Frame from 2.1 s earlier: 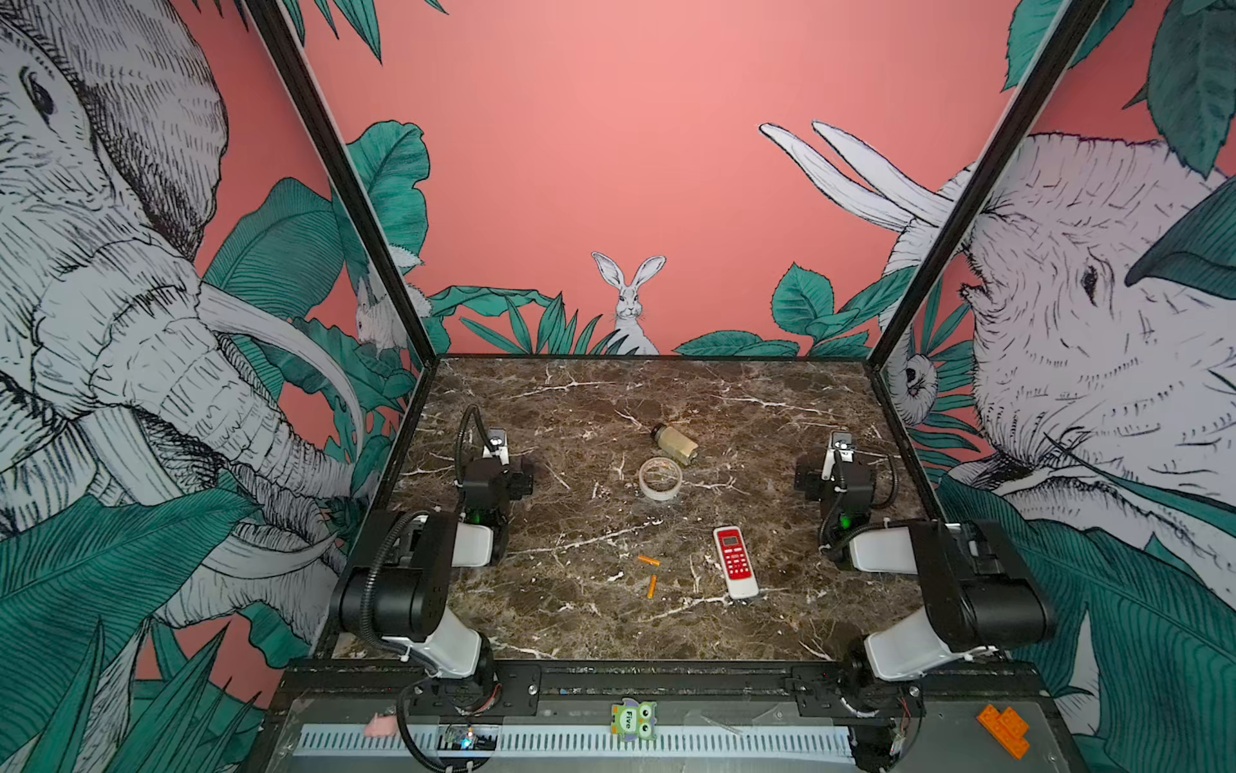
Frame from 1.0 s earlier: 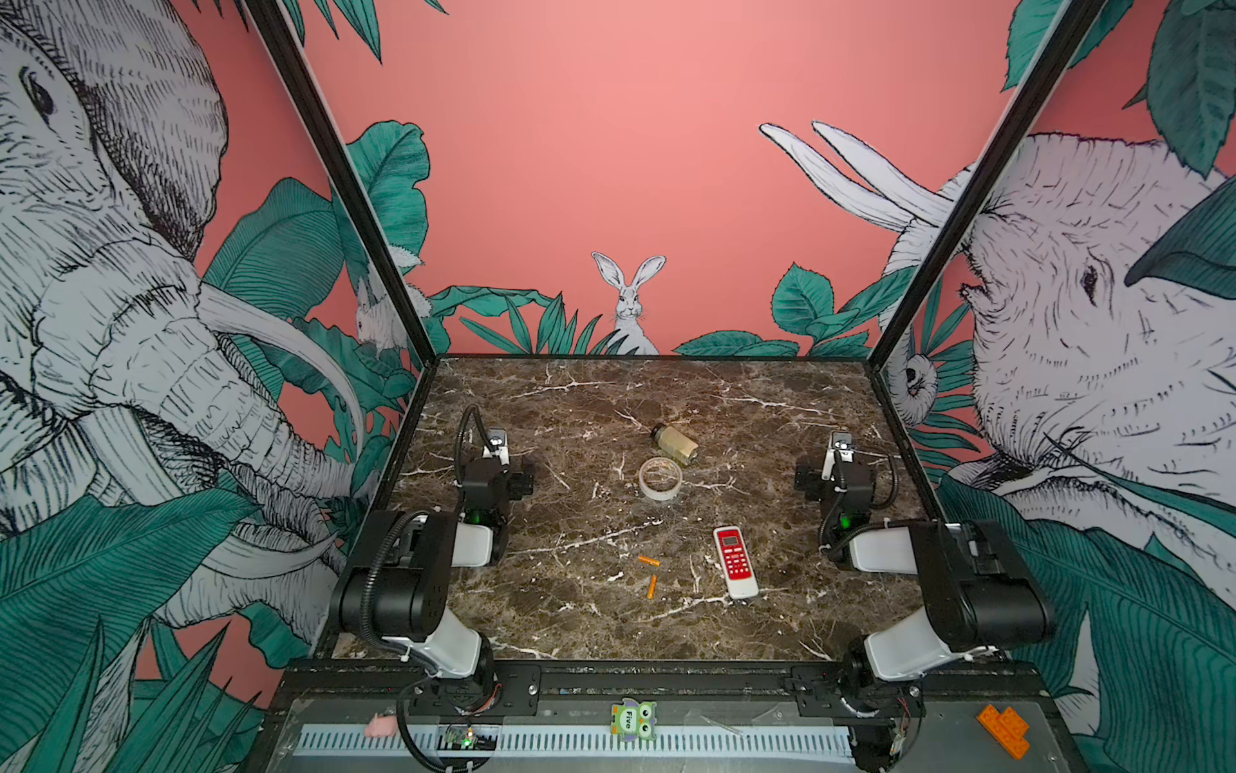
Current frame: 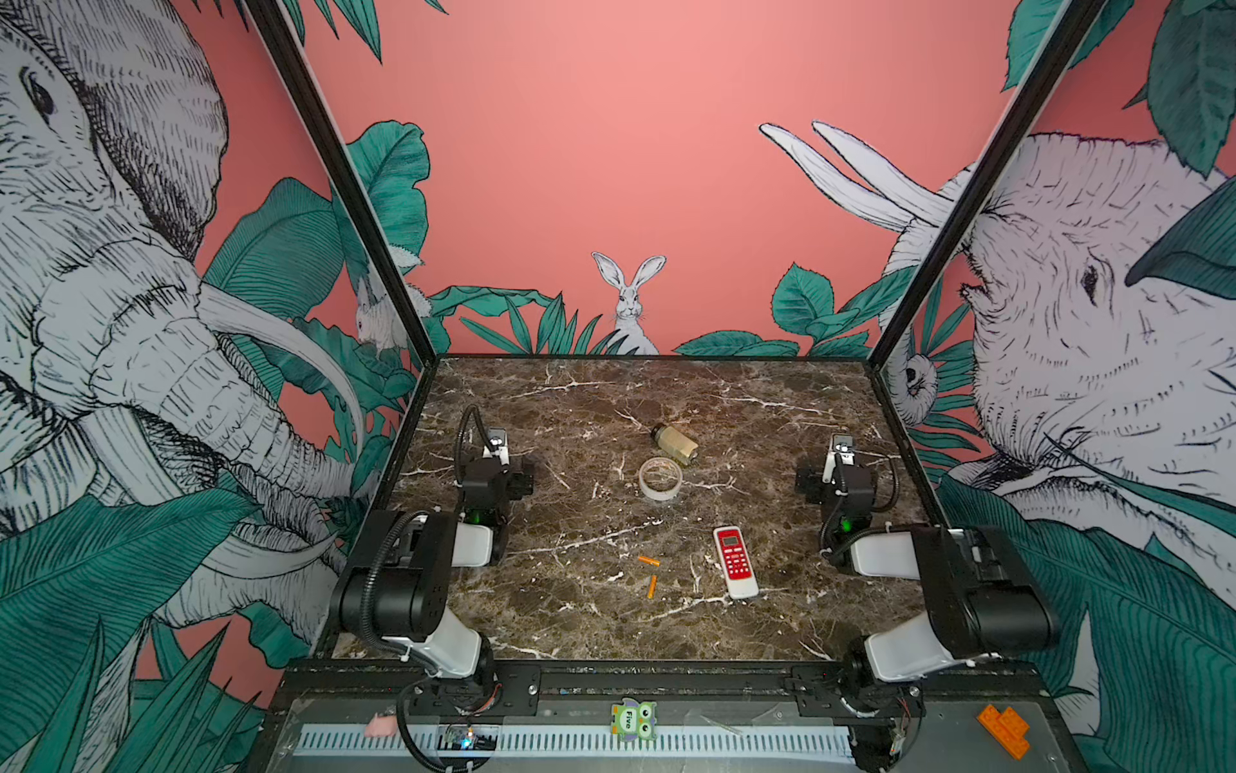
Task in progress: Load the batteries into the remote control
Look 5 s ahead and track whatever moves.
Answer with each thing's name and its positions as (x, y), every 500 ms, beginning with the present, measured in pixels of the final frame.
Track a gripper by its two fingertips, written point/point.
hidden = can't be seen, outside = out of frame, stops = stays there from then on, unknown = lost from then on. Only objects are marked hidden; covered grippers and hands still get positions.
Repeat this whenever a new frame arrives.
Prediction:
red and white remote control: (736, 562) (736, 562) (736, 562) (736, 562) (736, 562) (733, 562) (719, 544) (688, 515) (655, 494) (649, 499) (643, 502)
robot's left gripper: (472, 455)/(518, 456) (472, 434)/(521, 432) (558, 473)/(603, 481) (586, 476)/(627, 486) (587, 474)/(628, 484) (586, 476)/(626, 486) (593, 470)/(632, 481) (626, 448)/(654, 473) (631, 460)/(647, 506) (640, 465)/(648, 512) (649, 470)/(653, 493)
robot's right gripper: (807, 458)/(855, 464) (796, 448)/(845, 453) (736, 529)/(779, 526) (720, 573)/(763, 562) (724, 586)/(765, 573) (726, 581)/(752, 573) (720, 572)/(742, 564) (678, 535)/(693, 521) (660, 534)/(665, 511) (655, 539)/(655, 515) (650, 541)/(650, 516)

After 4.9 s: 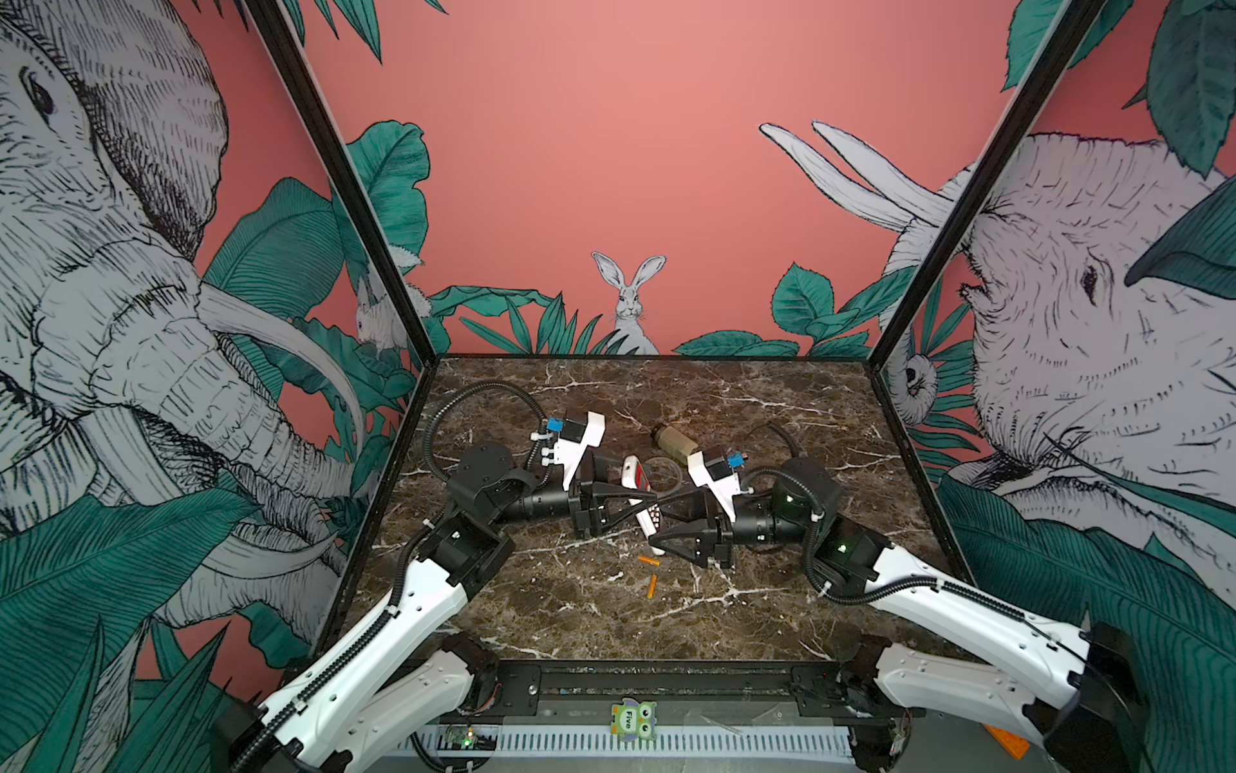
red and white remote control: (643, 502) (638, 491) (627, 477) (622, 478) (622, 479) (622, 479) (625, 482) (631, 487) (636, 492) (641, 496) (647, 495)
white battery cover: hidden hidden (645, 501) (642, 499) (643, 499) (643, 499) (646, 502) (652, 509) (657, 515) stops
robot's left gripper: (649, 472)/(652, 494) (644, 456)/(653, 476) (602, 456)/(619, 448) (598, 465)/(612, 453) (601, 464)/(615, 451) (601, 465)/(615, 452) (594, 461)/(630, 456) (623, 459)/(650, 484) (638, 469)/(650, 485) (643, 474)/(649, 486) (644, 471)/(648, 474)
robot's right gripper: (651, 541)/(650, 516) (650, 539)/(657, 490) (649, 503)/(676, 463) (632, 506)/(652, 478) (628, 502)/(640, 484) (629, 497)/(632, 493) (641, 494)/(644, 489) (656, 510)/(658, 505) (654, 516)/(655, 512) (656, 521)/(656, 517) (662, 498)/(675, 476)

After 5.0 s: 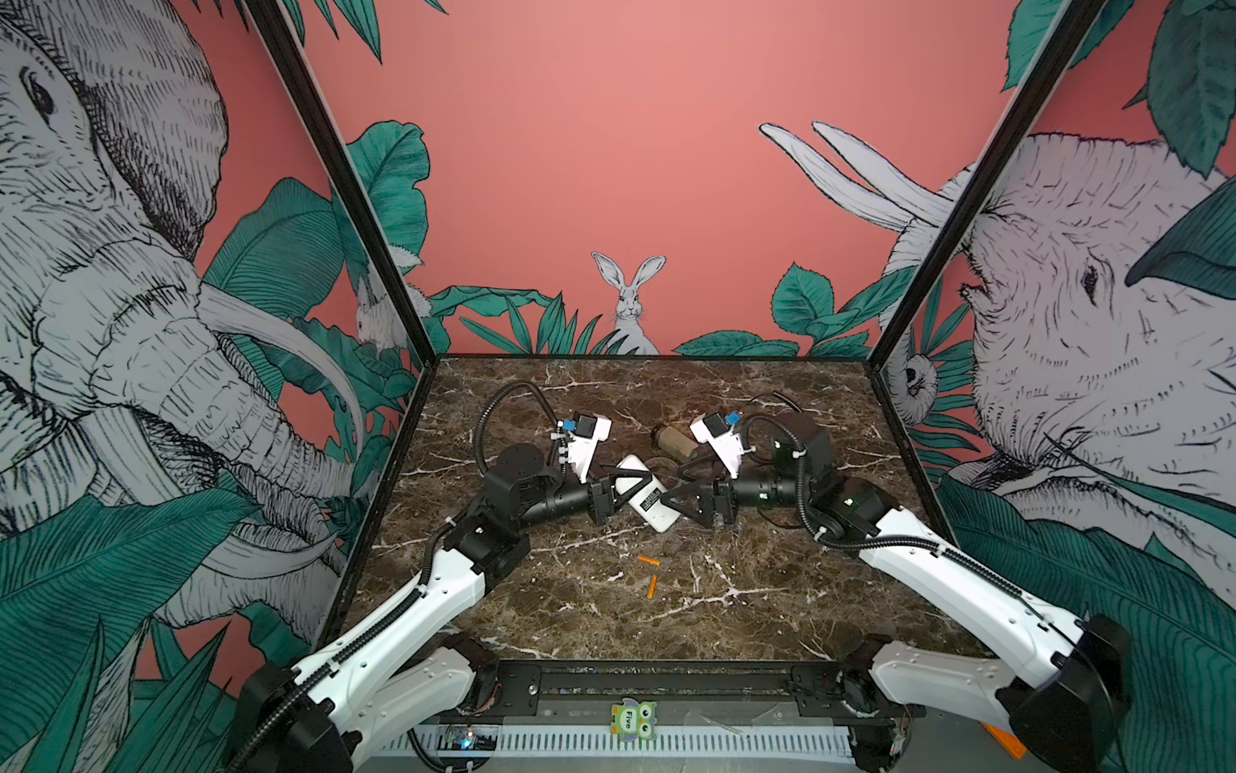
red and white remote control: (647, 495) (626, 483) (620, 475) (622, 479) (622, 479) (622, 475) (624, 473) (624, 473) (622, 473) (616, 485) (607, 503)
white battery cover: (664, 516) (645, 501) (641, 489) (645, 495) (647, 493) (647, 487) (651, 487) (654, 487) (655, 487) (664, 499) (681, 522)
robot's left gripper: (644, 471)/(648, 474) (614, 463)/(619, 462) (606, 455)/(610, 454) (609, 461)/(612, 459) (607, 461)/(611, 459) (609, 457)/(613, 456) (610, 453)/(613, 451) (609, 452)/(612, 450) (606, 456)/(609, 454) (604, 462)/(608, 460) (595, 485)/(600, 483)
robot's right gripper: (662, 498)/(675, 476) (668, 488)/(686, 477) (658, 480)/(672, 481) (646, 481)/(656, 482) (639, 486)/(646, 486) (642, 483)/(646, 483) (646, 478)/(649, 478) (649, 477)/(651, 478) (646, 481)/(646, 481) (659, 483)/(659, 483) (686, 533)/(687, 533)

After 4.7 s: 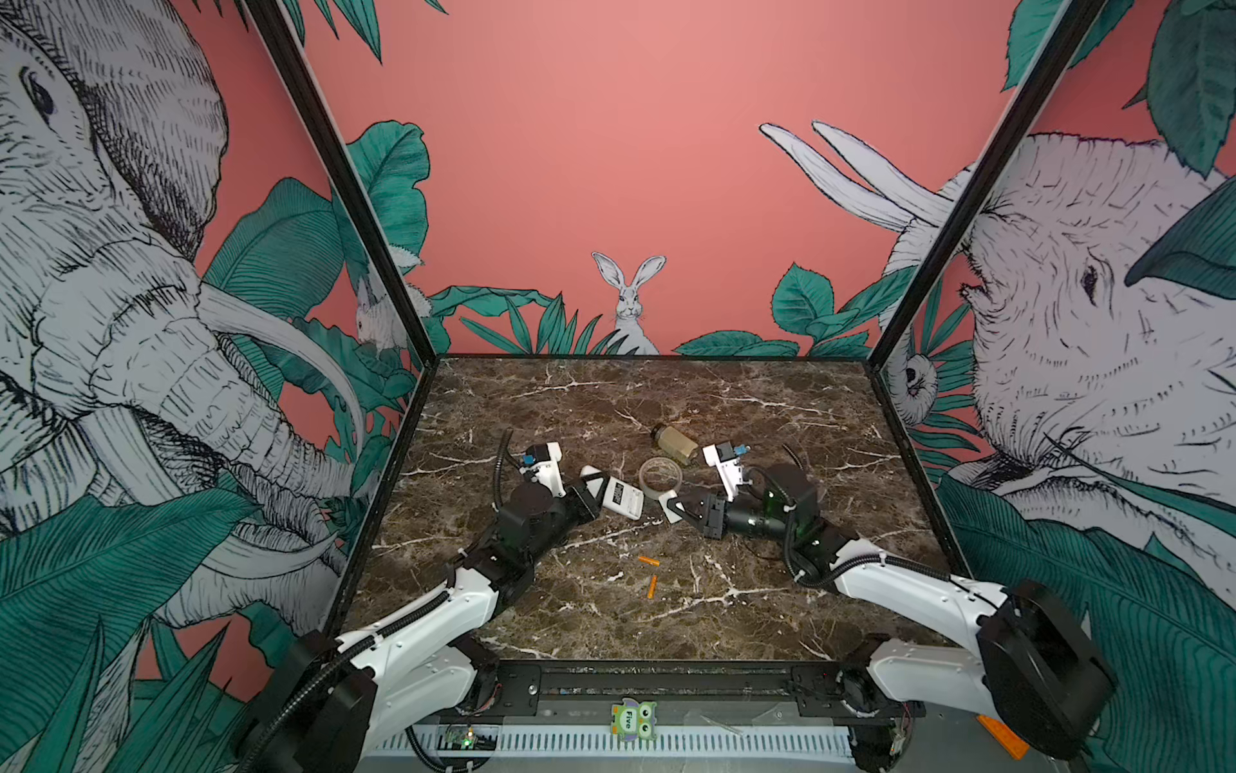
red and white remote control: (612, 493) (603, 509) (598, 518) (596, 520) (591, 532) (592, 543) (596, 552) stops
white battery cover: (670, 506) (689, 533) (700, 547) (701, 547) (701, 547) (701, 547) (701, 547) (701, 547) hidden hidden hidden
robot's left gripper: (600, 475)/(604, 473) (592, 491)/(596, 489) (587, 500)/(592, 498) (586, 500)/(591, 498) (581, 515)/(586, 513) (581, 526)/(586, 524) (561, 533)/(579, 526) (548, 536)/(570, 528) stops
robot's right gripper: (669, 505)/(669, 505) (694, 539)/(694, 539) (695, 539)/(695, 539) (700, 537)/(712, 538) (714, 526)/(738, 524) (716, 525)/(742, 520) (716, 522)/(743, 515) (719, 527)/(746, 519) (686, 548)/(709, 528) (661, 564)/(679, 539) (655, 568)/(670, 544)

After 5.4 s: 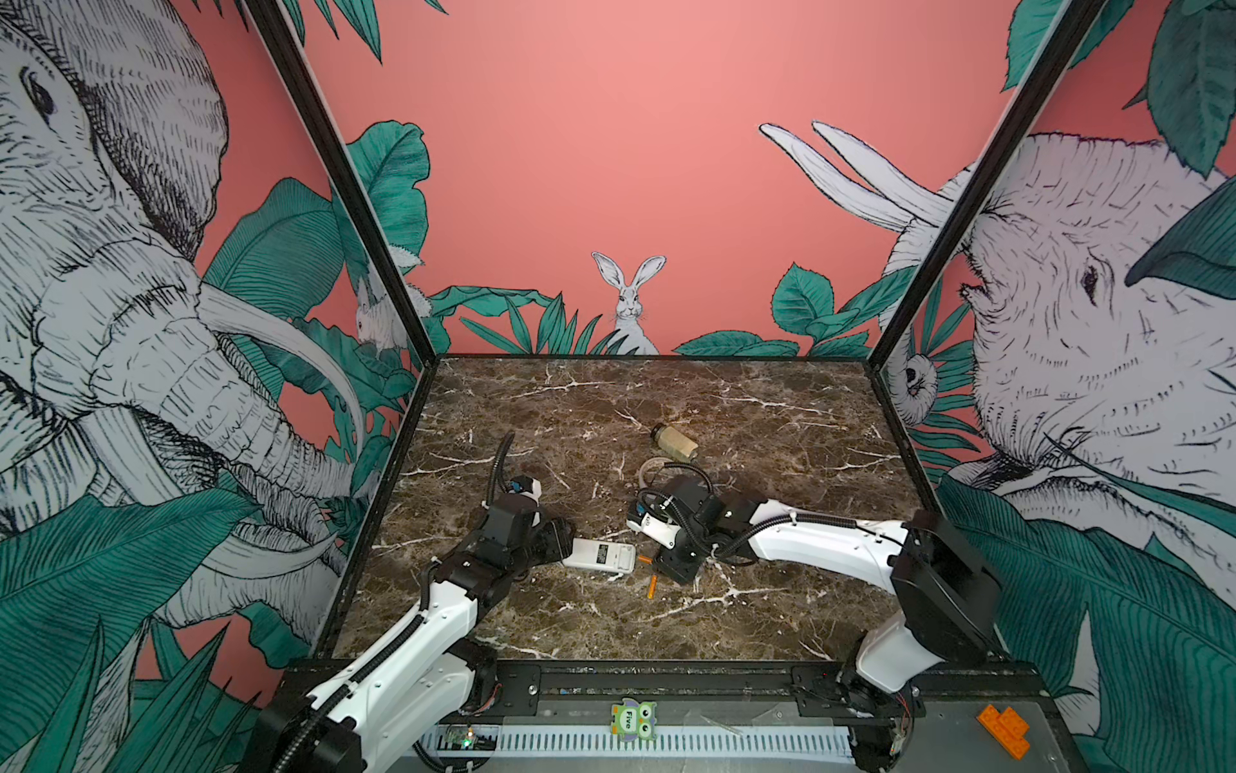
robot's right gripper: (655, 571)/(667, 548) (646, 569)/(657, 548) (646, 570)/(654, 552) (646, 573)/(653, 558) (647, 574)/(656, 557) (650, 573)/(662, 560) (654, 575)/(670, 569) (638, 573)/(658, 570) (642, 580)/(661, 579) stops

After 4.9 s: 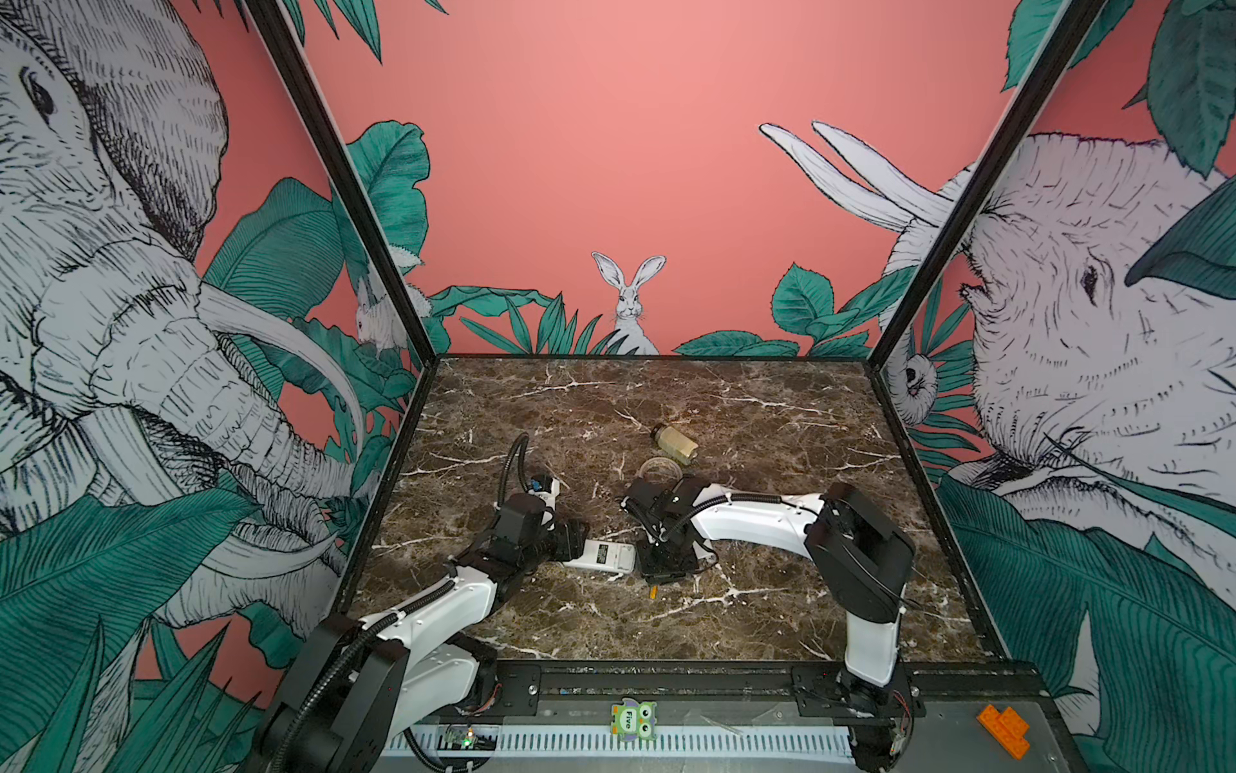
robot's left gripper: (558, 525)/(586, 525) (561, 521)/(588, 522) (561, 529)/(587, 528) (558, 540)/(584, 537) (557, 542)/(583, 539) (558, 542)/(583, 539) (558, 550)/(583, 546) (563, 552)/(587, 547) (562, 558)/(582, 555) (561, 565)/(579, 561) (561, 563)/(571, 561)
robot's right gripper: (650, 582)/(658, 582) (654, 583)/(656, 583) (640, 575)/(641, 574) (614, 543)/(615, 543) stops

